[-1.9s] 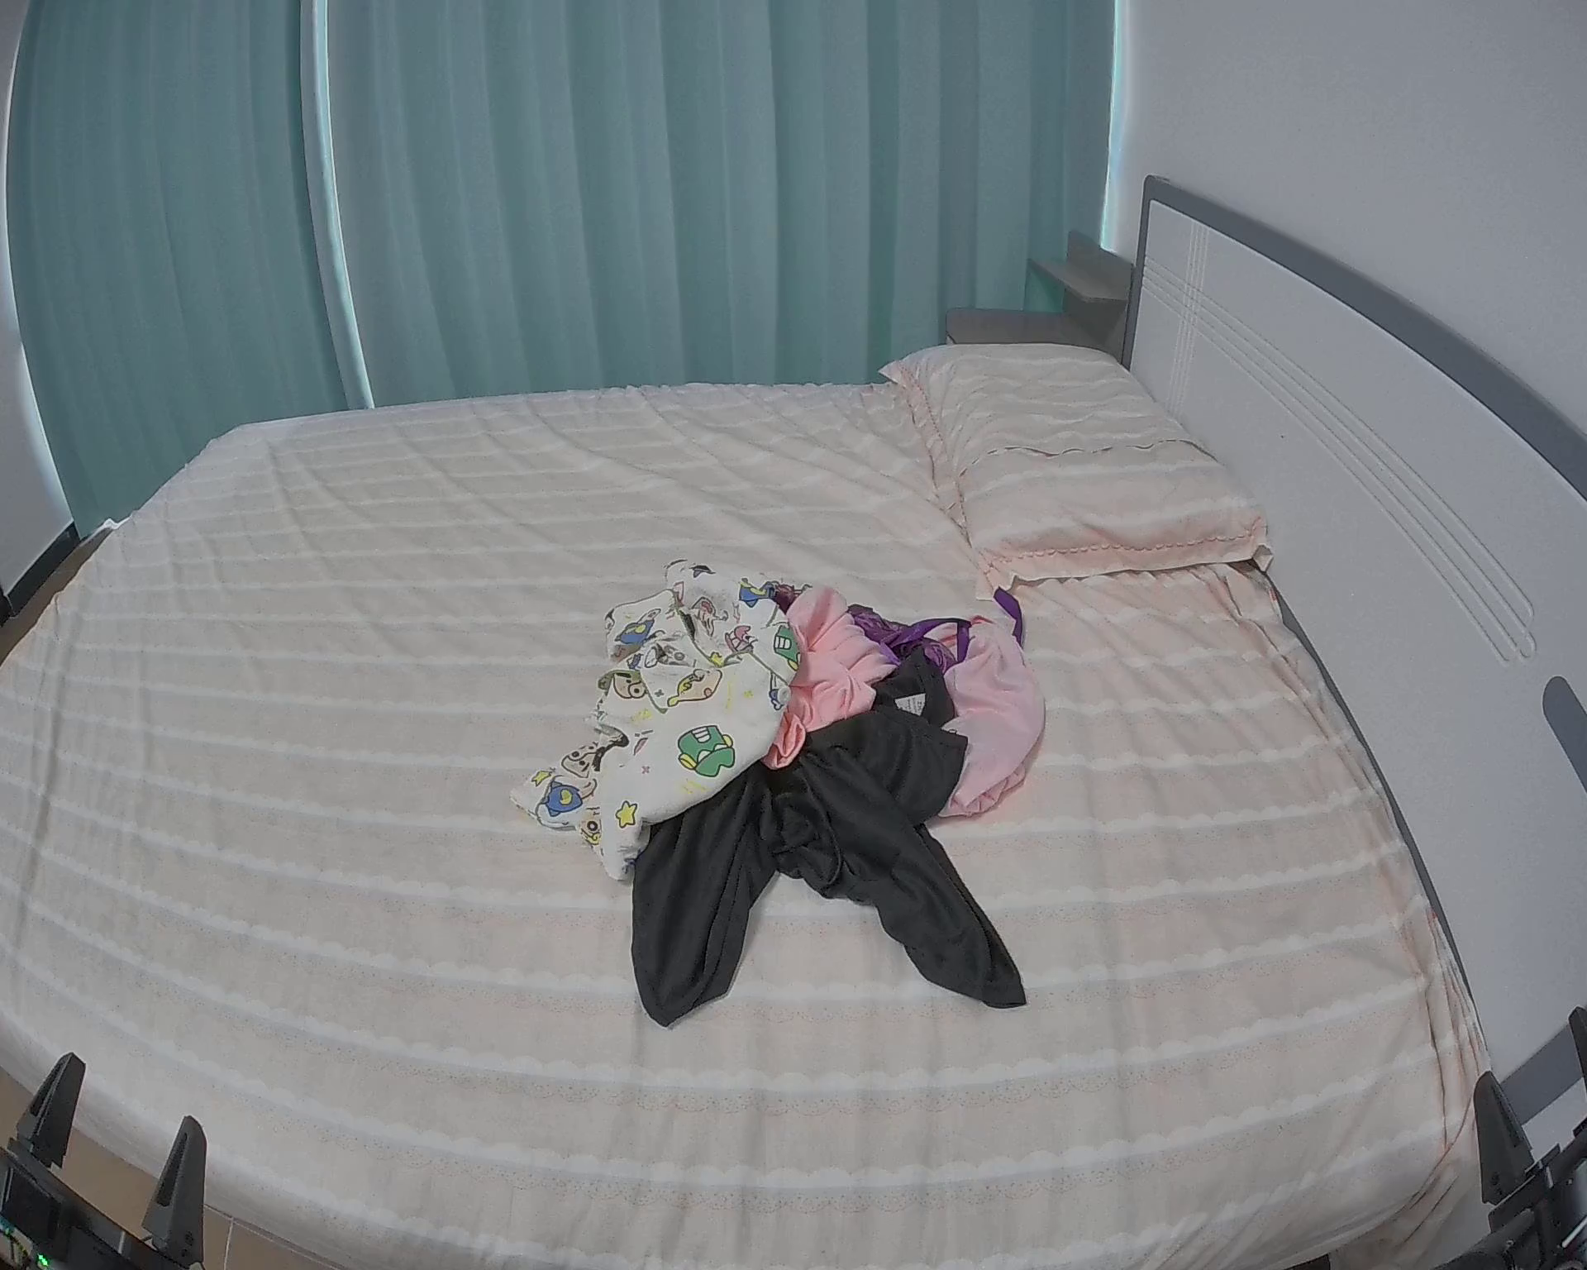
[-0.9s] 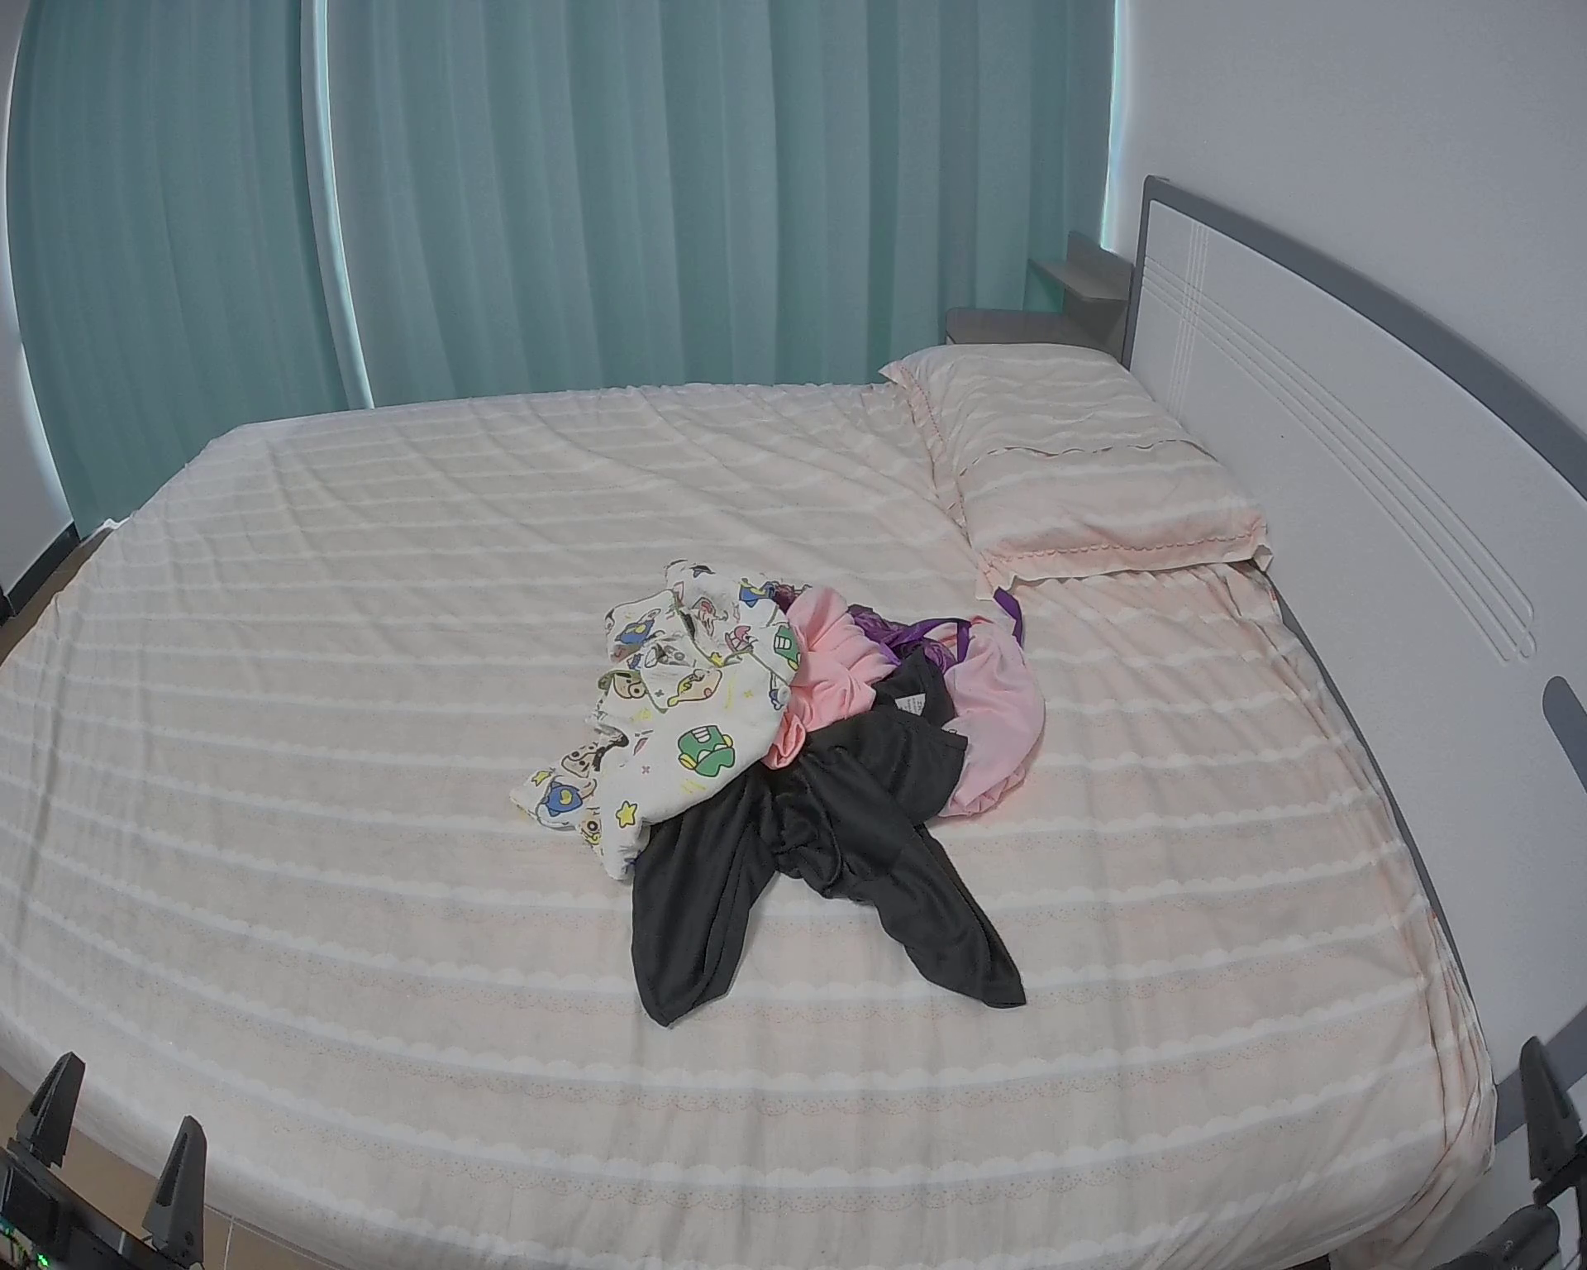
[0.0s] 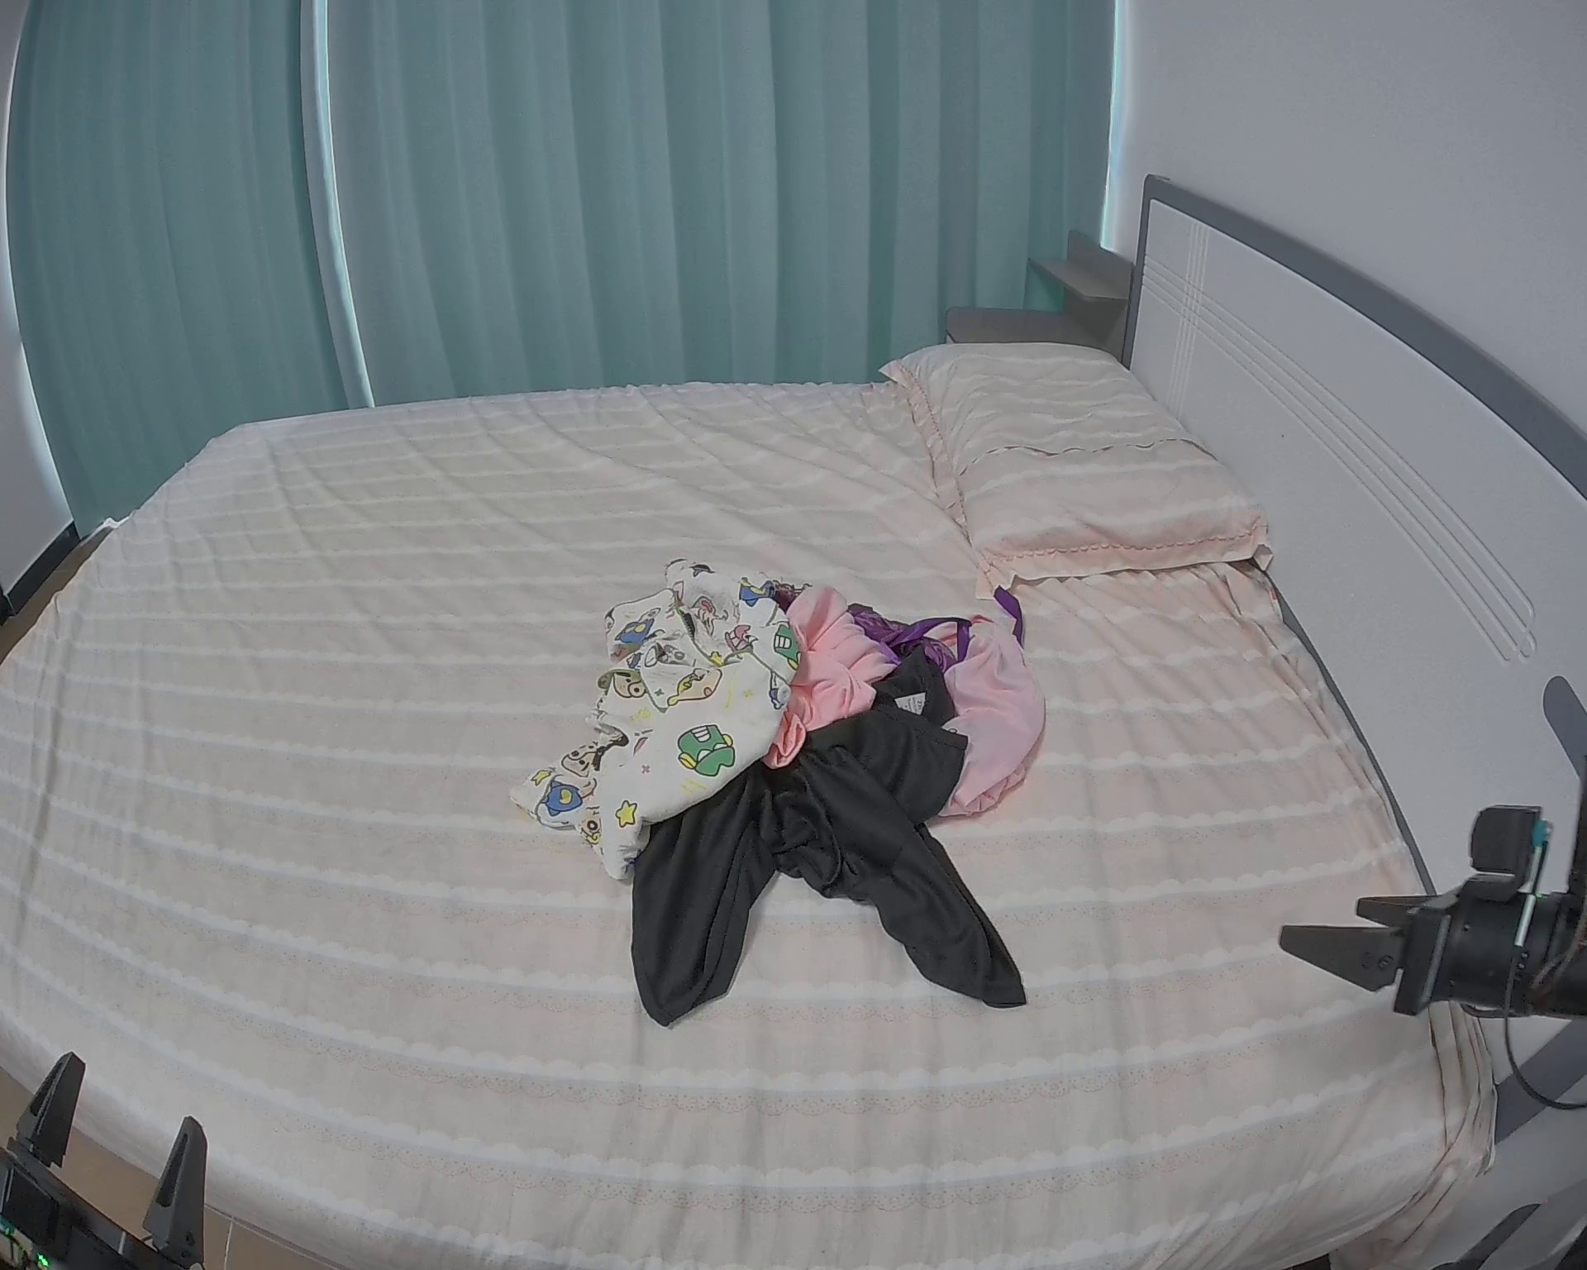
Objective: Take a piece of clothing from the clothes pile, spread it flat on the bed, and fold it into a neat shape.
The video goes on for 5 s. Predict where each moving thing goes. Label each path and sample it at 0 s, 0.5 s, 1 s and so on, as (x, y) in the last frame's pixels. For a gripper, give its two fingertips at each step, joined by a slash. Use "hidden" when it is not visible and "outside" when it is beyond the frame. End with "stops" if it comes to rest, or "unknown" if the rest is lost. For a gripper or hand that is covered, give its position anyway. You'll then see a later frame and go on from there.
robot's left gripper: (77, 1059)/(190, 1120) (77, 1059)/(191, 1120) (78, 1059)/(191, 1120) (79, 1059)/(193, 1122) (82, 1060)/(196, 1125) (54, 1006)/(142, 1078) (247, 1002)/(340, 1061) (434, 998)/(542, 994) (600, 964)/(710, 933) (642, 957)/(745, 926) (691, 916)/(697, 913)
robot's right gripper: (1287, 928)/(1361, 904) (1088, 894)/(1180, 901) (954, 905)/(1051, 912) (899, 912)/(996, 914) (939, 937)/(945, 938) (959, 918)/(965, 919) (963, 915)/(968, 917) (963, 931)/(968, 933) (964, 948)/(969, 950) stops

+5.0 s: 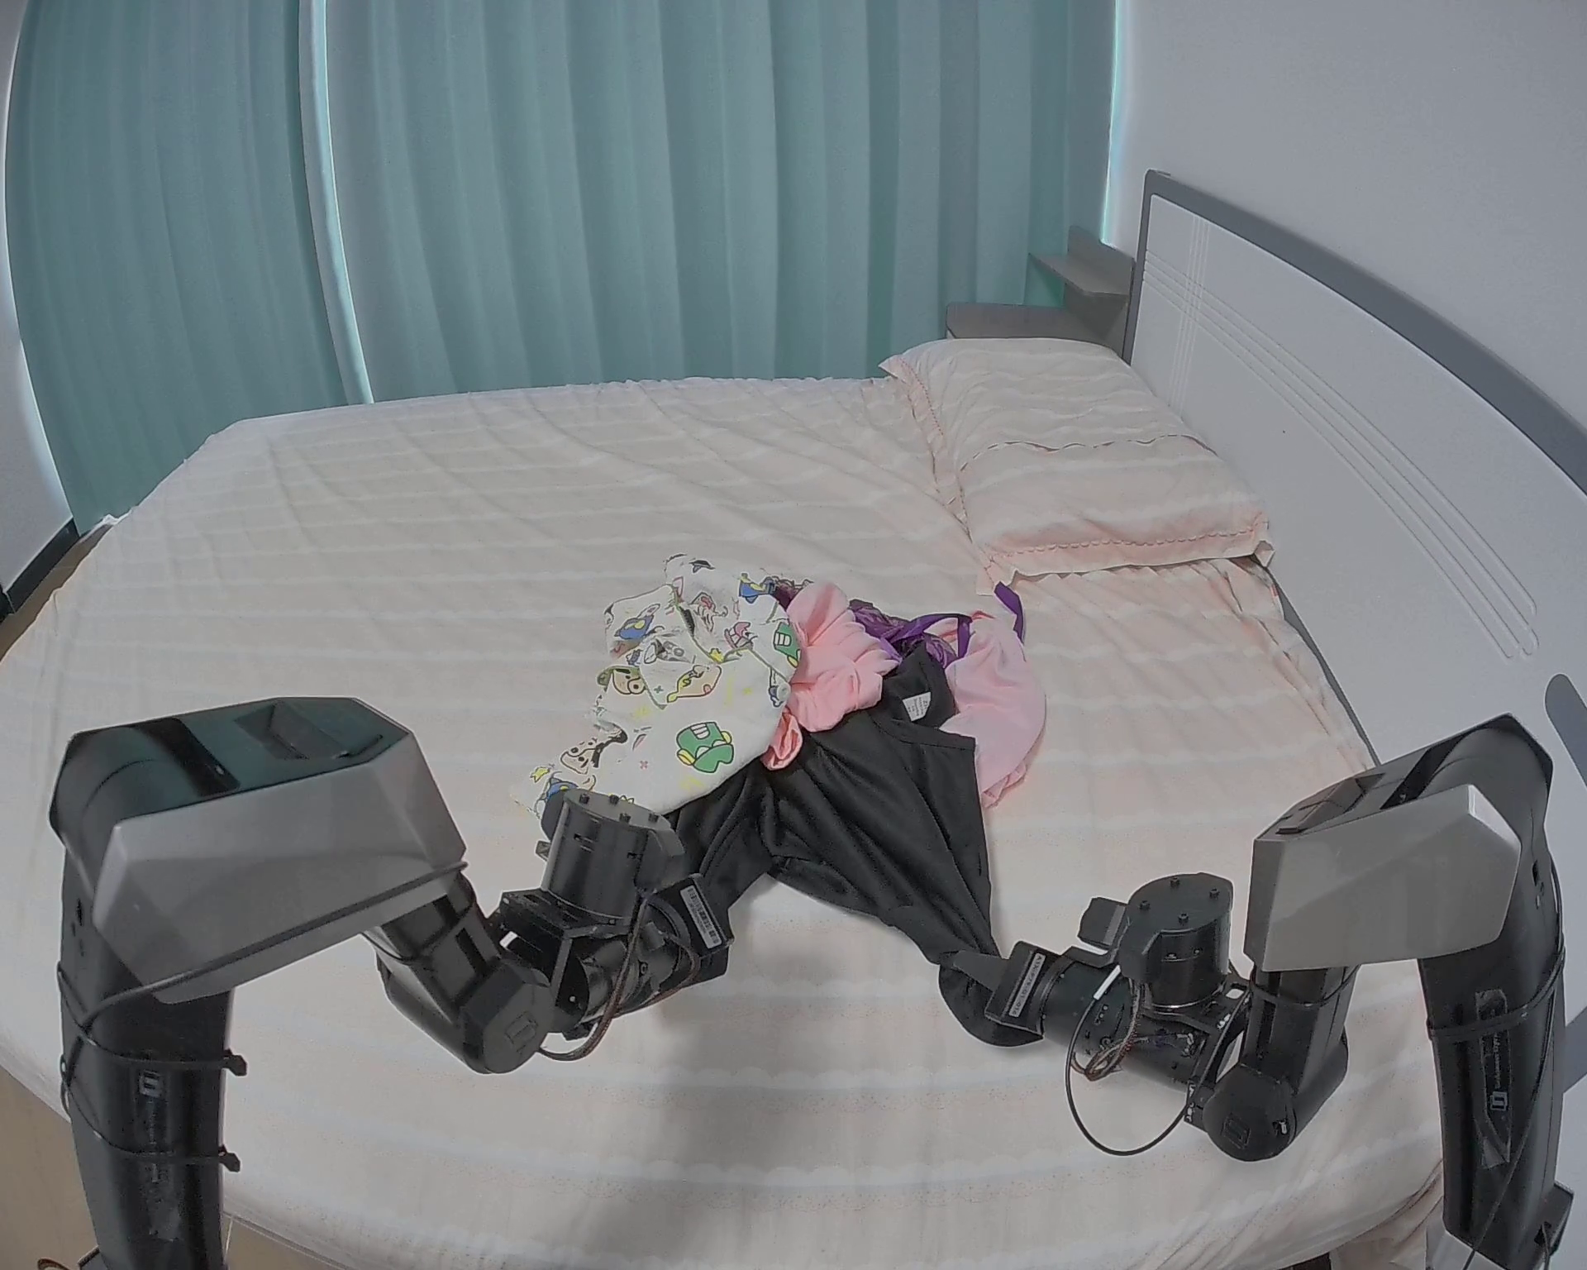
black T-shirt: (823, 836) (816, 804) (798, 826) (823, 871) (838, 848) (842, 836) (851, 837) (851, 838) (843, 864) (839, 888) (840, 897)
robot's left gripper: (691, 916)/(697, 913) (651, 777)/(657, 772) (561, 681)/(567, 674) (579, 817)/(584, 811) (586, 846)/(591, 841) (582, 836)/(588, 831) (571, 826)/(576, 820) (554, 807)/(559, 801) (530, 787)/(535, 781) stops
robot's right gripper: (963, 955)/(968, 957) (976, 780)/(981, 782) (1099, 699)/(1102, 702) (1075, 810)/(1078, 813) (1074, 826)/(1078, 829) (1071, 829)/(1075, 832) (1082, 804)/(1086, 807) (1095, 785)/(1099, 787) stops

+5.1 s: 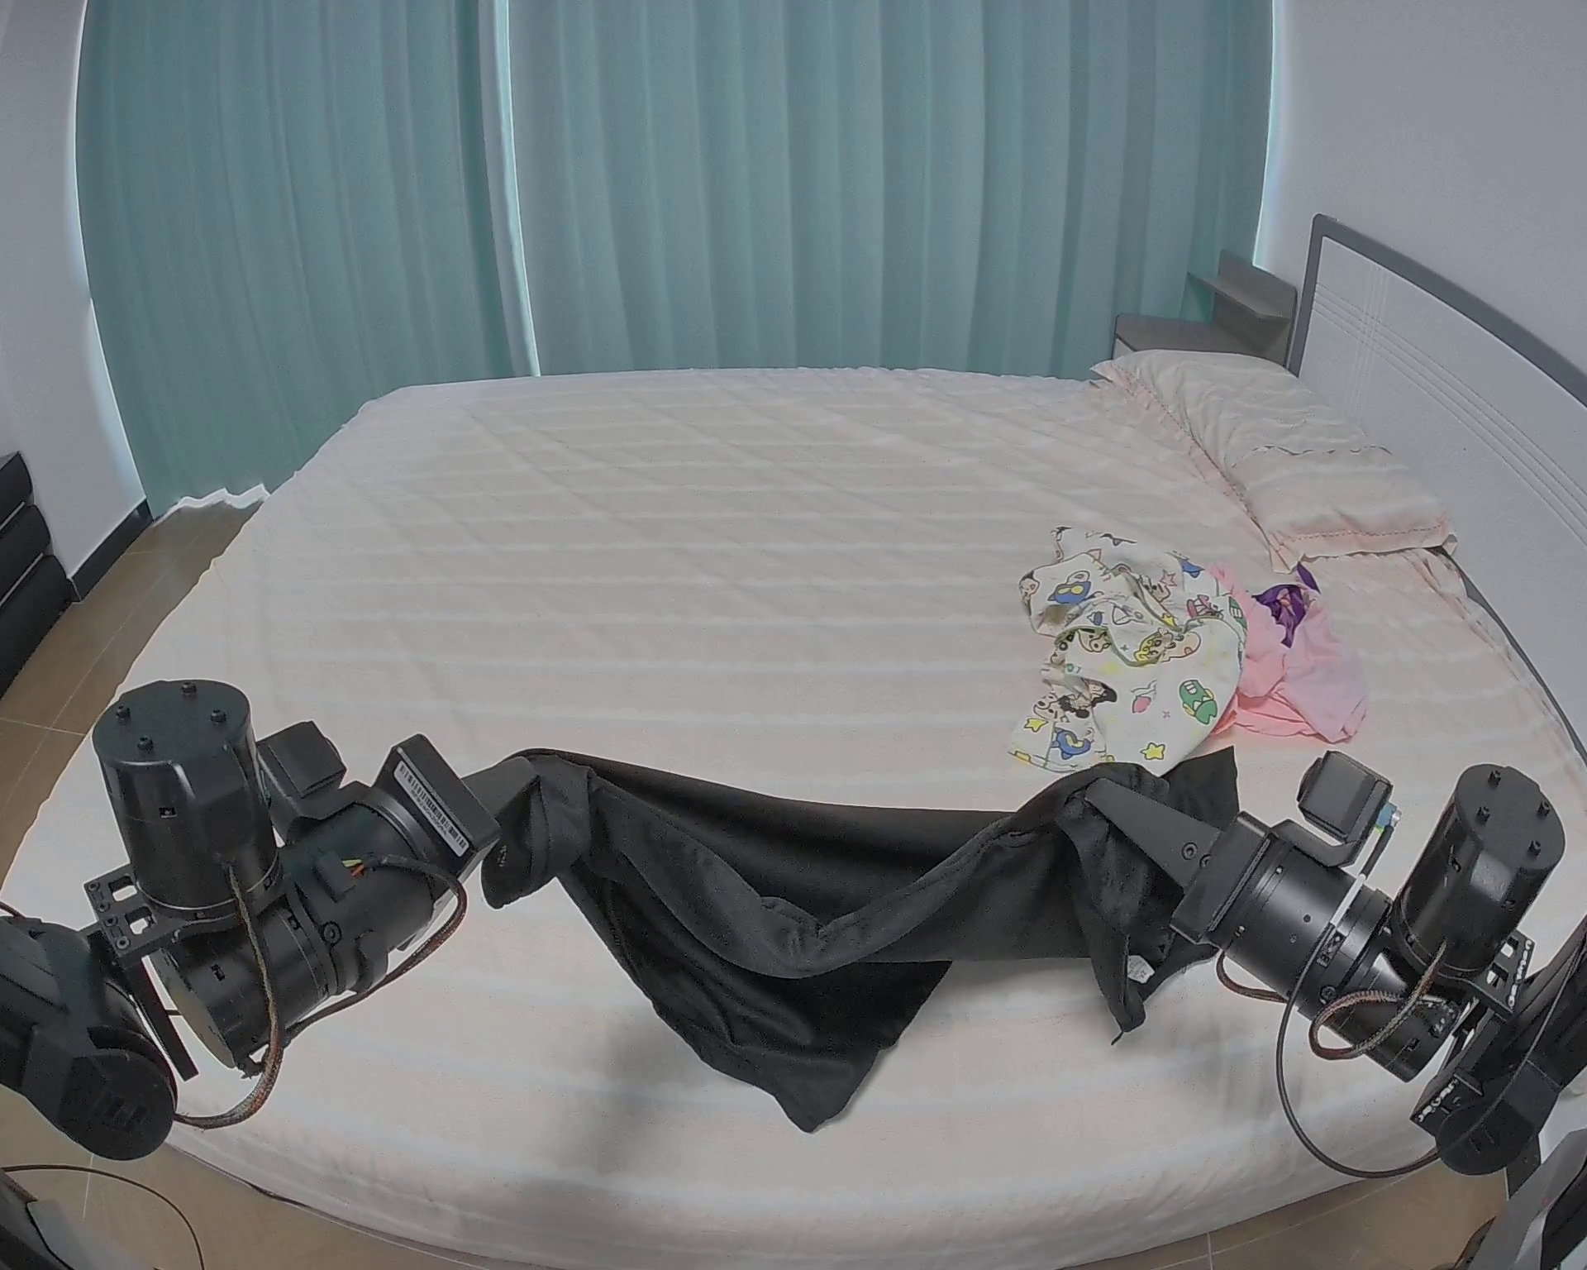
black T-shirt: (841, 898) (847, 910) (854, 906) (865, 878) (890, 853) (917, 655) (910, 623) (878, 769) (868, 853) (868, 931) (868, 974)
robot's left gripper: (521, 777)/(526, 771) (523, 781)/(528, 775) (531, 787)/(536, 782) (545, 795)/(550, 789) (481, 740)/(486, 733) (397, 502)/(401, 492) (440, 484)/(445, 474) (557, 600)/(562, 593) (595, 654)/(600, 649) (609, 717)/(614, 712) (564, 761)/(640, 688)
robot's right gripper: (1099, 787)/(1104, 789) (1102, 786)/(1106, 788) (1114, 788)/(1118, 790) (1137, 835)/(1139, 835) (1297, 711)/(1292, 711) (1398, 94)/(1395, 106) (1234, 107)/(1237, 117) (1155, 396)/(1158, 403) (1132, 492)/(1136, 498) (1103, 594)/(1107, 599) (1062, 611)/(1124, 675)

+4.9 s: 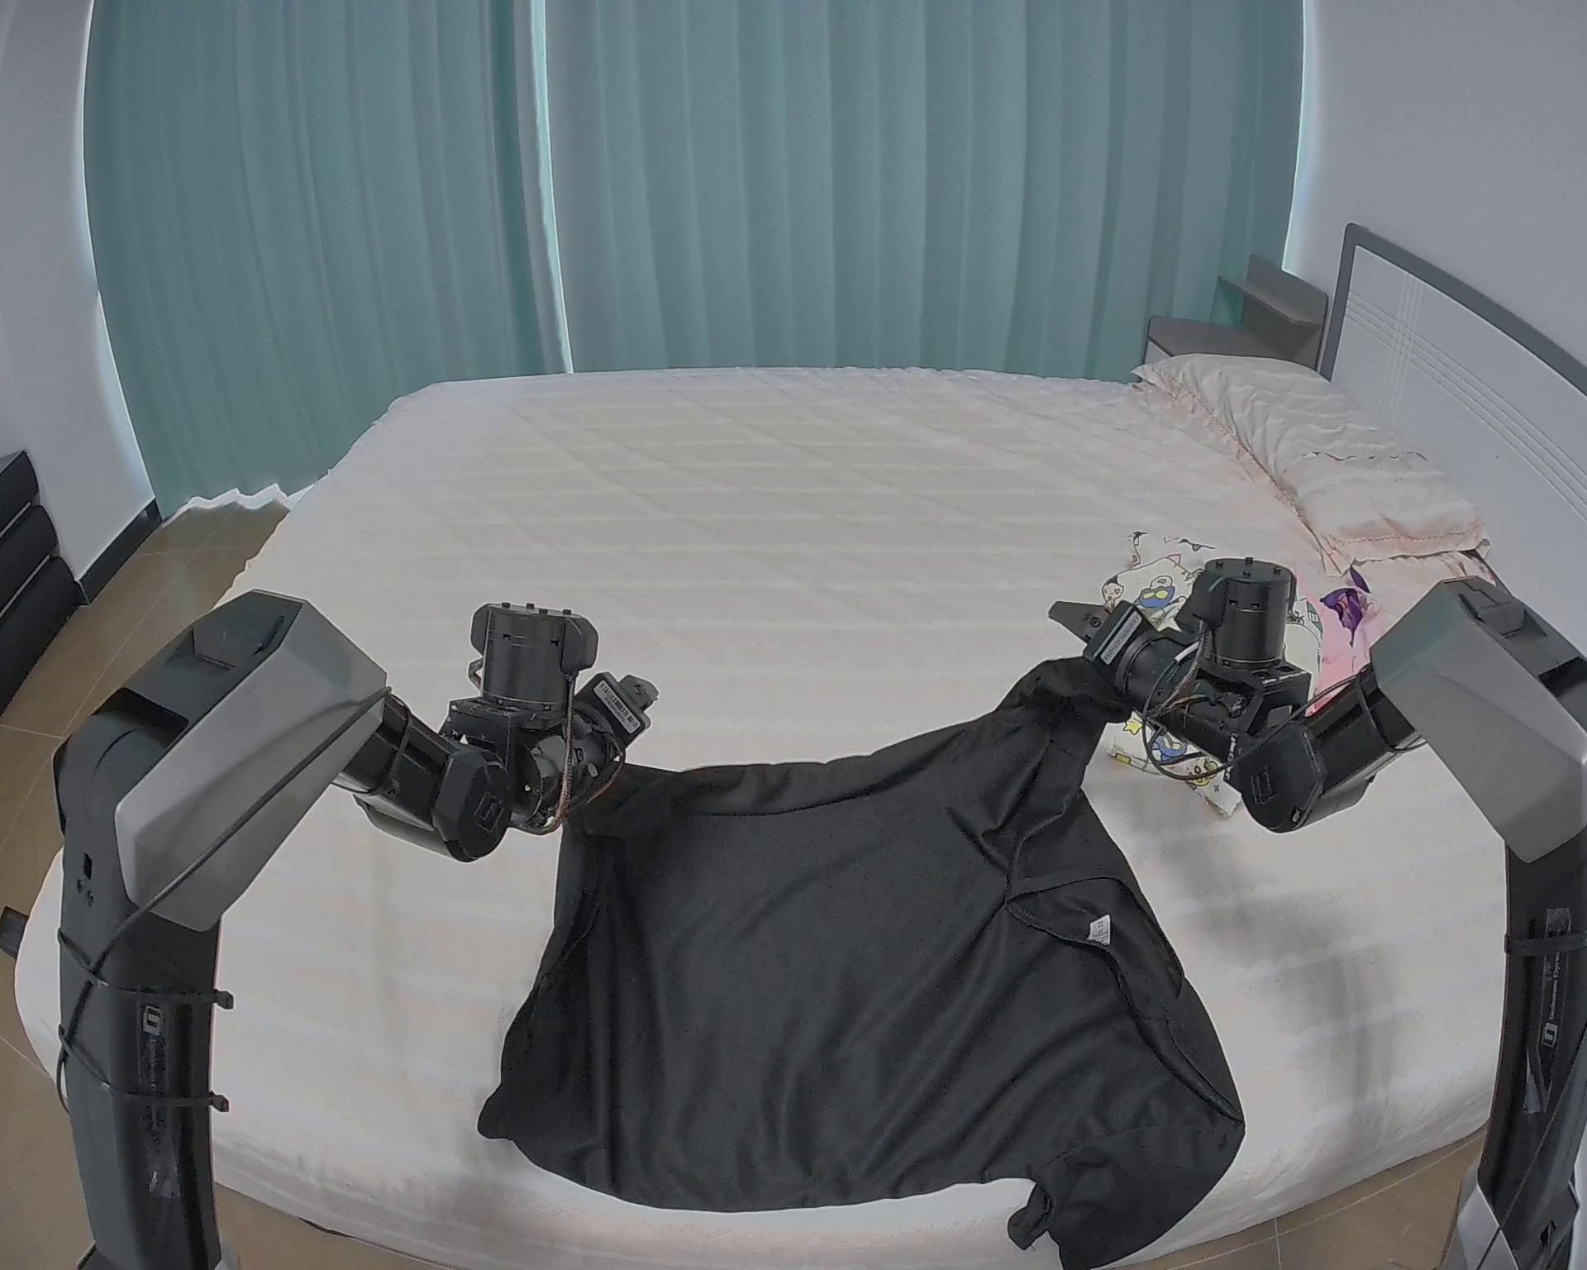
robot's left gripper: (575, 762)/(647, 695) (520, 729)/(603, 667) (521, 725)/(603, 664) (517, 730)/(587, 650) (507, 887)/(580, 798) (529, 942)/(592, 842) (545, 947)/(603, 847) (546, 953)/(605, 856) (547, 957)/(606, 860) (530, 967)/(596, 879) (513, 1017)/(592, 947)
robot's right gripper: (1060, 610)/(1110, 664) (1103, 639)/(1164, 703) (1127, 618)/(1185, 683) (1127, 678)/(1188, 742) (1123, 793)/(1196, 844) (1091, 890)/(1181, 905) (1111, 910)/(1198, 921) (1143, 903)/(1148, 903) (1192, 881)/(1196, 883) (1159, 856)/(1233, 888) (1119, 879)/(1201, 900)

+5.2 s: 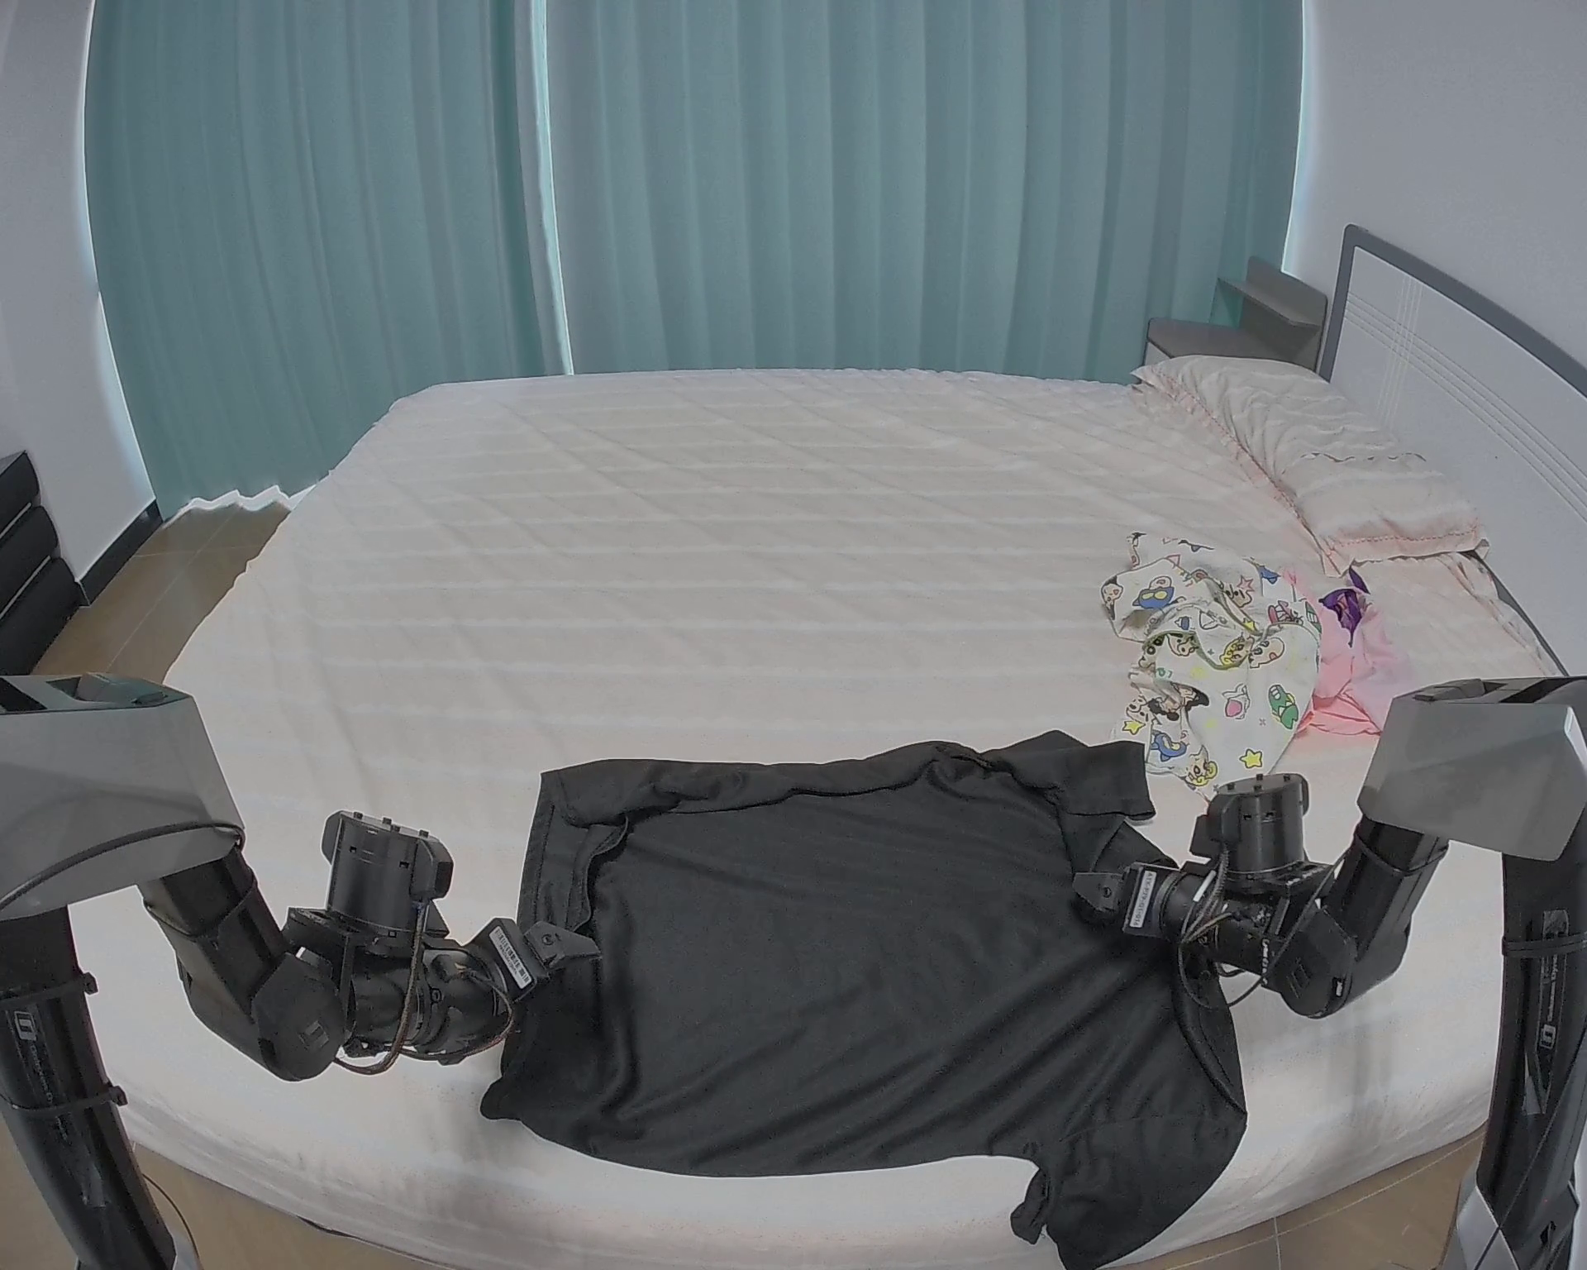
black T-shirt: (873, 967) (873, 967) (879, 966) (893, 962) (895, 962) (895, 962) (895, 963) (890, 972) (883, 987) (883, 998) (883, 1012)
robot's left gripper: (513, 1021)/(593, 952) (513, 1023)/(593, 954) (513, 1023)/(594, 954) (514, 1025)/(594, 957) (512, 1026)/(593, 958) (487, 1035)/(578, 983) (470, 1092)/(576, 1062) (506, 1127)/(513, 1126) (458, 1158)/(486, 1158) (427, 1097)/(545, 1078) (427, 1060)/(540, 1027)
robot's right gripper: (1082, 876)/(1170, 891) (1078, 872)/(1176, 862) (1150, 801)/(1238, 814) (1200, 753)/(1273, 787) (1203, 783)/(1270, 822) (1224, 780)/(1284, 829) (1251, 805)/(1310, 855) (1253, 845)/(1313, 894) (1245, 861)/(1307, 909) (1232, 858)/(1290, 916) (1229, 871)/(1286, 927)

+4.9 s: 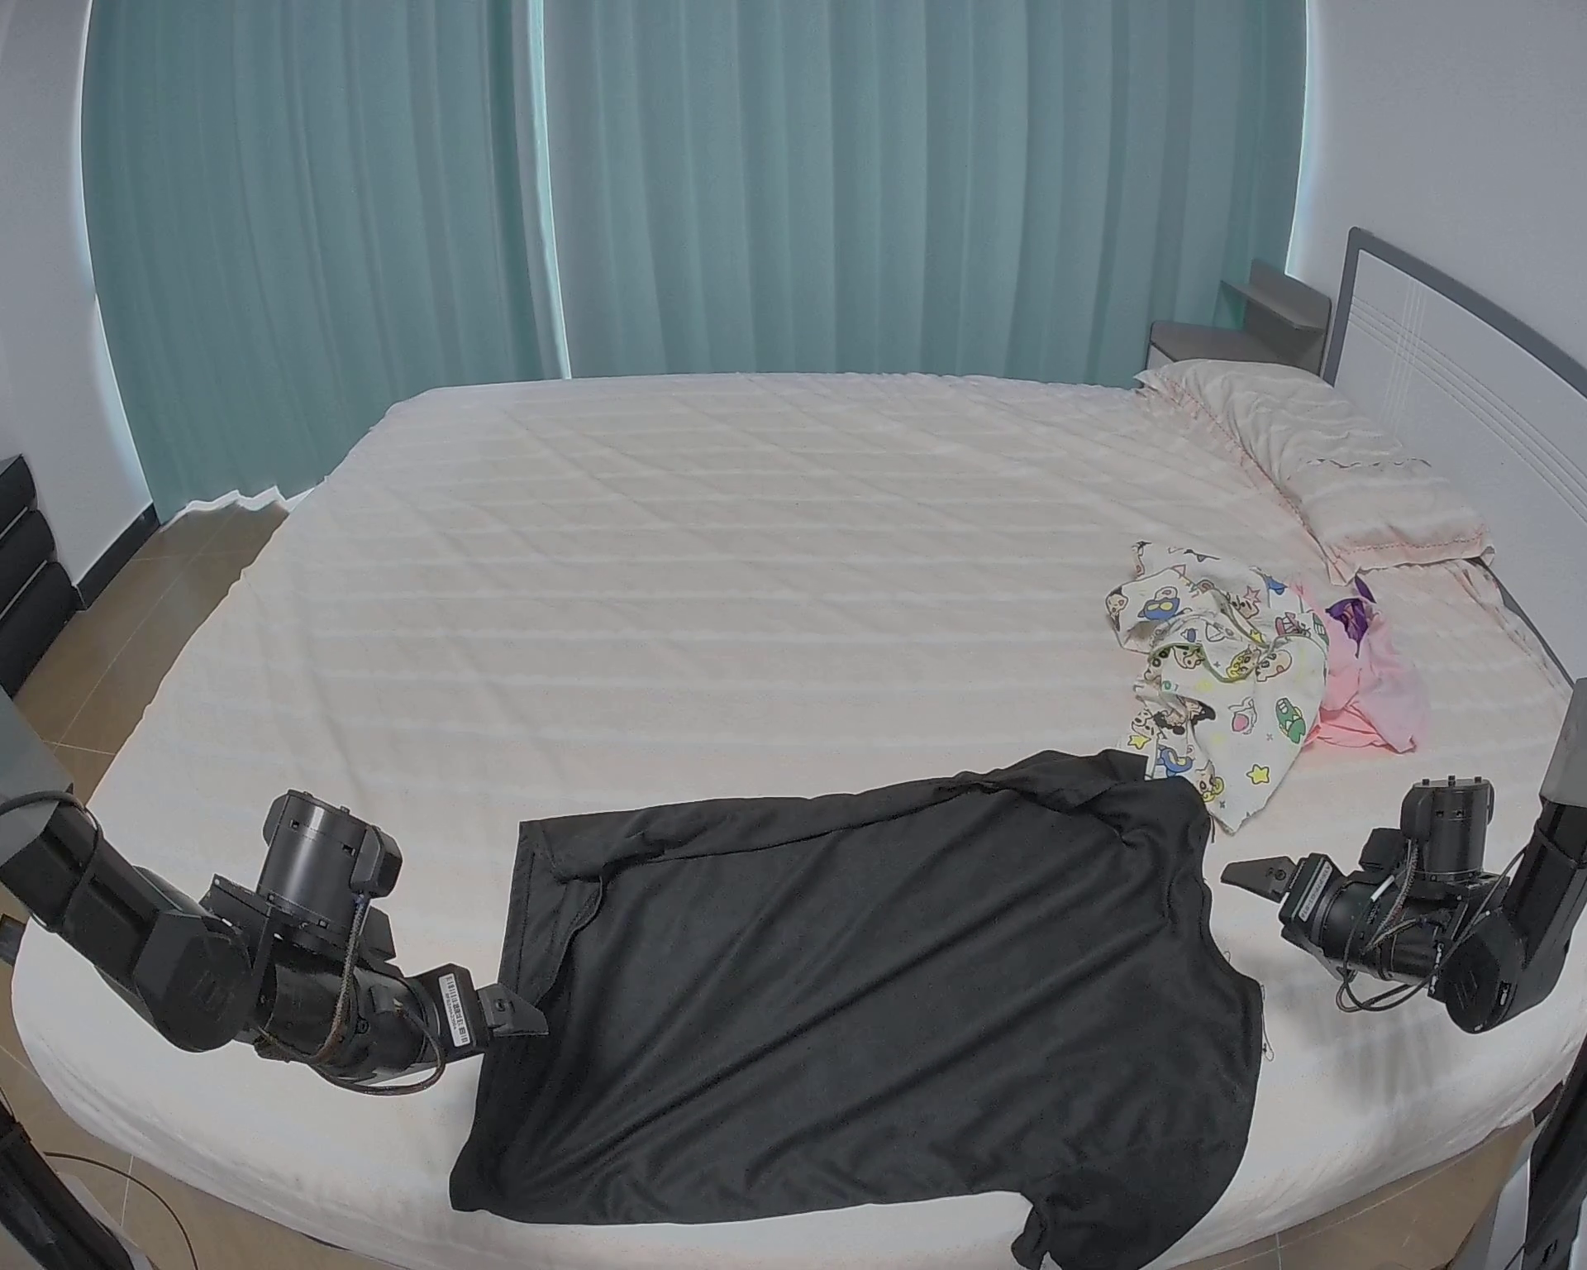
black T-shirt: (883, 1007) (876, 1019) (868, 1027) (865, 1029) (865, 1029) (857, 1021) (846, 1012) stops
robot's left gripper: (427, 1060)/(540, 1027) (432, 1066)/(545, 1033) (479, 1002)/(581, 944) (531, 899)/(628, 841) (519, 901)/(611, 855) (536, 825)/(541, 822) (508, 758)/(513, 754) (460, 769)/(534, 711) (454, 857)/(529, 793) (492, 922)/(556, 834) (510, 955)/(566, 863)
robot's right gripper: (1229, 871)/(1286, 928) (1220, 886)/(1278, 941) (1212, 891)/(1271, 945) (1202, 900)/(1263, 952) (1203, 895)/(1263, 947) (1203, 899)/(1264, 951) (1201, 905)/(1261, 957) (1201, 901)/(1261, 952) (1188, 834)/(1246, 888) (1049, 720)/(1111, 797) (949, 766)/(1018, 837)

